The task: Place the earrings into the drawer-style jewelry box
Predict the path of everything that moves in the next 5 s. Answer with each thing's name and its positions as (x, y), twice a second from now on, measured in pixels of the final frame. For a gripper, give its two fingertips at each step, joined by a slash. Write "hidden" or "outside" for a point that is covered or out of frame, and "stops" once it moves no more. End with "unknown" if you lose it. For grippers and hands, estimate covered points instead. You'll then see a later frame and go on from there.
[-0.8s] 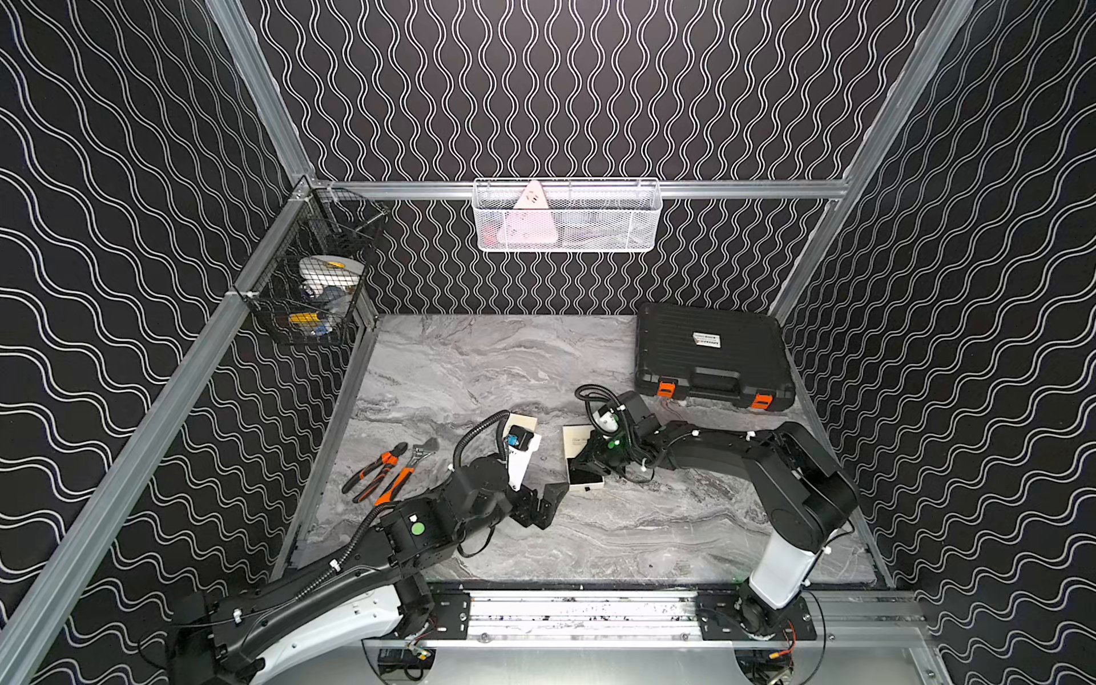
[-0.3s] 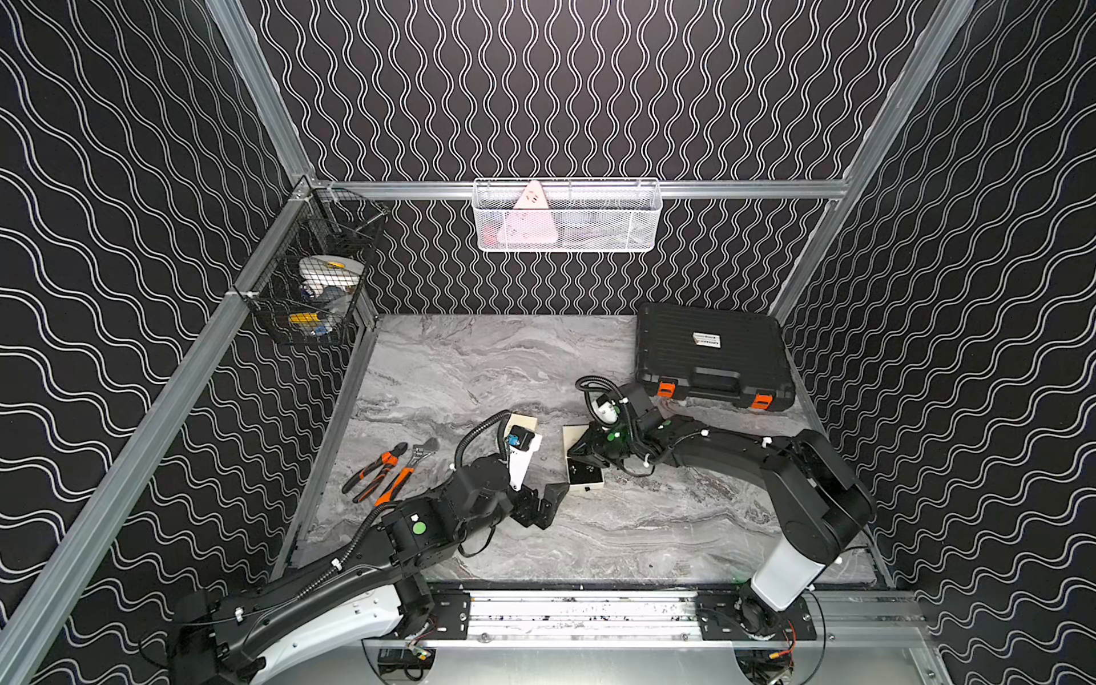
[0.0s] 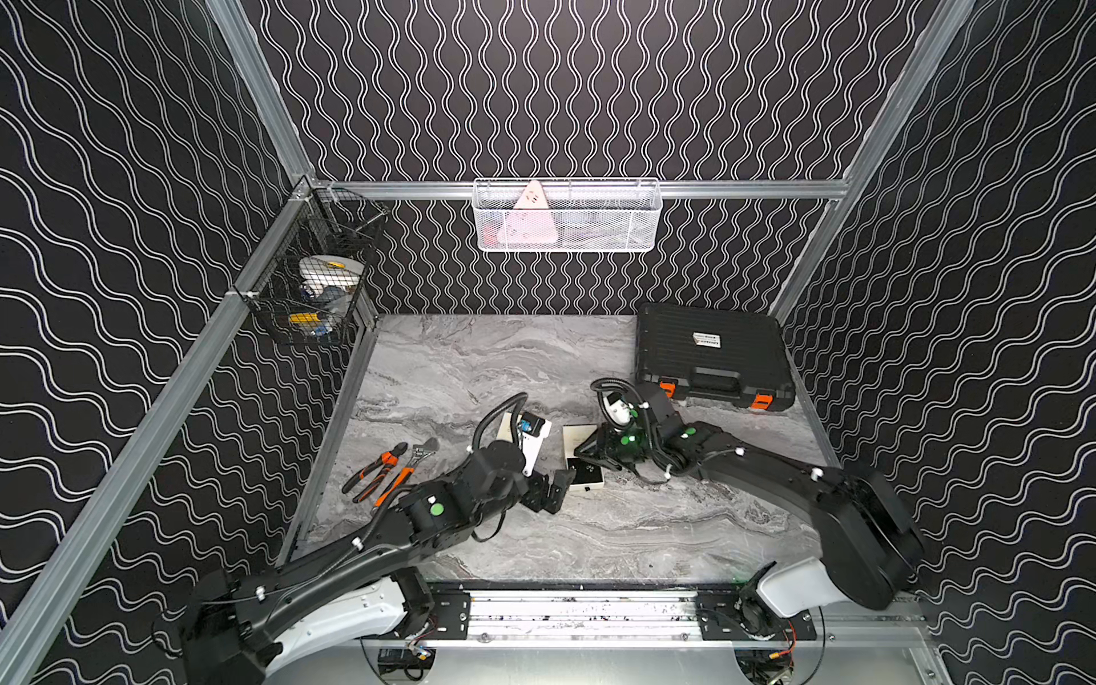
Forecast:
robot's left gripper: (533, 451)/(574, 473) (562, 405)/(600, 417) (572, 415)/(608, 425) (567, 423)/(603, 433) (565, 429)/(600, 438) (561, 430)/(596, 439) (556, 427)/(592, 435) (563, 436)/(598, 443) (558, 417)/(593, 421) (571, 412)/(603, 413) (572, 423)/(603, 423)
robot's right gripper: (575, 453)/(581, 457) (608, 514)/(619, 515) (587, 518)/(598, 519) (576, 511)/(586, 512) (576, 494)/(587, 495) (571, 484)/(582, 485) (568, 479)/(577, 481) (580, 480)/(583, 481) (583, 477)/(586, 478) (587, 475)/(590, 477) (583, 464)/(585, 465)

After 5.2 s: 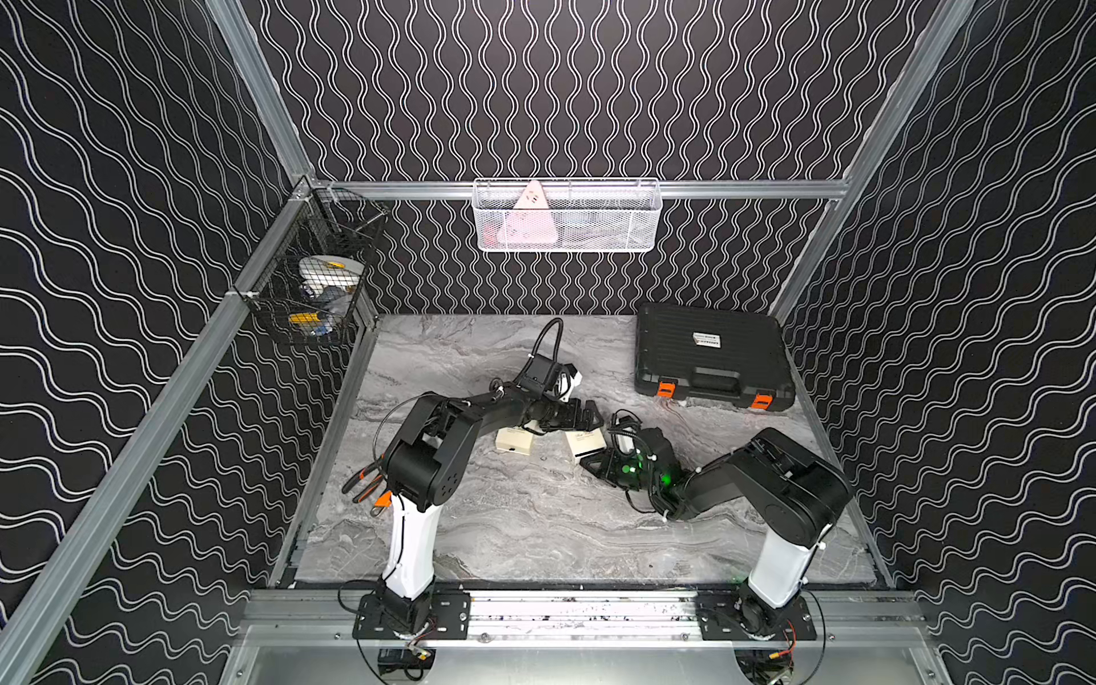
robot's left gripper: (572, 424)/(603, 423) (572, 424)/(603, 423) (545, 381)/(581, 382) (474, 409)/(510, 399) (487, 428)/(519, 414) (496, 437)/(526, 422) (501, 443)/(530, 427) (486, 426)/(521, 416) (426, 422)/(470, 425) (440, 420)/(479, 428) (444, 410)/(483, 416)
robot's right gripper: (581, 462)/(584, 463) (579, 460)/(583, 462) (604, 450)/(614, 455) (600, 432)/(617, 441) (590, 442)/(607, 450) (586, 443)/(602, 451) (584, 442)/(600, 450) (591, 420)/(611, 427) (681, 409)/(719, 411) (702, 417)/(744, 424) (704, 402)/(742, 409)

